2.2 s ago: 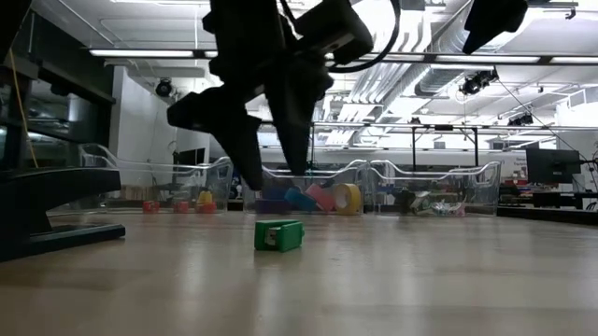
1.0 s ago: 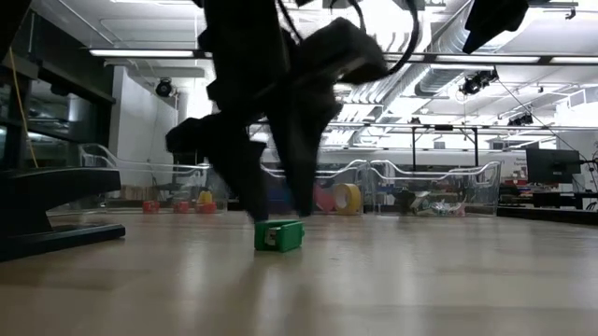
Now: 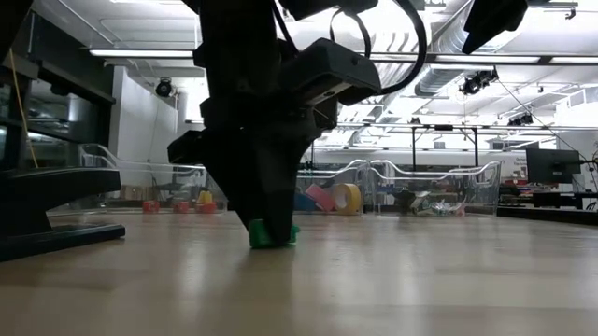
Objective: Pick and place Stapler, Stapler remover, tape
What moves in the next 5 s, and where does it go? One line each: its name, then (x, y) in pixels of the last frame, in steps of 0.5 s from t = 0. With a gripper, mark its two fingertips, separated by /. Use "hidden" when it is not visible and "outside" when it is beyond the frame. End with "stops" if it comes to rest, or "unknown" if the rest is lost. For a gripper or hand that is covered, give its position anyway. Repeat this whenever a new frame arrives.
small green stapler: (274, 233) (216, 158) (205, 114) (202, 133) (190, 161) (177, 189) (174, 205) stops
robot's left gripper: (258, 245)/(268, 245) (217, 160)/(223, 160) (200, 114)/(205, 116) (199, 132)/(202, 134) (179, 176)/(182, 177) (168, 194)/(175, 196) (189, 171)/(203, 172) (201, 133)/(218, 133) (182, 106)/(205, 106) (136, 87)/(170, 86) (94, 110)/(140, 113)
robot's right gripper: (469, 33)/(467, 53) (470, 34)/(466, 53) (464, 35)/(463, 53) (453, 38)/(458, 53) (444, 39)/(454, 52) (443, 39)/(453, 52) (446, 39)/(455, 53) (446, 39)/(456, 53) (449, 38)/(458, 54) (451, 38)/(459, 54) (456, 36)/(463, 55)

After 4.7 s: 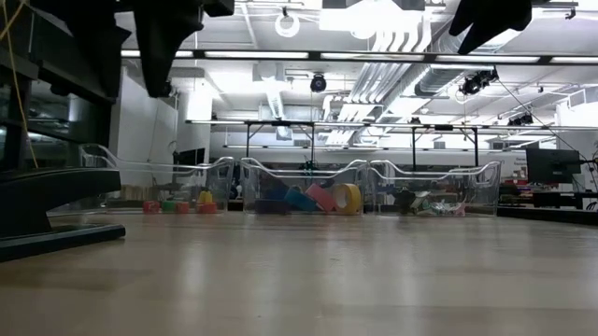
large black stapler: (49, 211) (49, 211) (49, 211) (51, 209) (58, 203) (79, 172) (143, 115) (164, 123) (161, 142) (156, 159) (151, 177)
robot's left gripper: (117, 95)/(156, 95) (78, 127)/(127, 132) (63, 166)/(117, 174) (36, 236)/(99, 242) (37, 252)/(75, 254) (99, 189)/(126, 189) (170, 119)/(183, 119) (179, 134)/(187, 133) (168, 160)/(175, 161) (161, 172)/(168, 174) (157, 187)/(164, 189)
robot's right gripper: (453, 37)/(461, 54) (457, 36)/(464, 55) (457, 36)/(464, 55) (457, 36)/(463, 54) (458, 37)/(463, 55) (457, 38)/(463, 55) (453, 39)/(460, 54) (448, 39)/(457, 54) (442, 39)/(454, 52) stops

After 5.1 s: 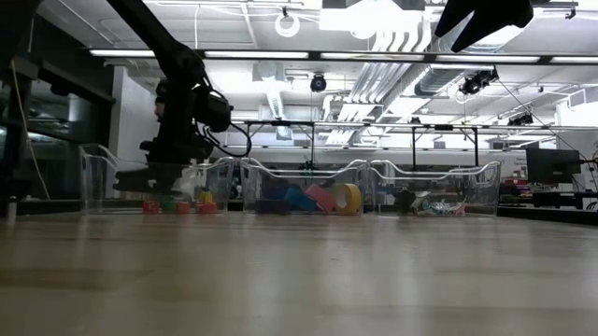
large black stapler: (150, 180) (149, 187) (148, 193) stops
robot's left gripper: (156, 188)/(162, 191) (159, 188)/(167, 192) (169, 177)/(179, 180) (201, 134)/(215, 129) (230, 109)/(241, 97) (210, 79)/(216, 59) (192, 90)/(197, 68) (182, 92)/(185, 68) (180, 102)/(183, 77) (169, 102)/(155, 75) (135, 105)/(104, 71)
robot's right gripper: (438, 38)/(453, 52) (438, 38)/(453, 52) (438, 38)/(453, 51) (427, 27)/(442, 45) (437, 30)/(454, 43) (432, 11)/(430, 51) (469, 46)/(462, 78) (472, 42)/(459, 75) (470, 75)/(458, 104) stops

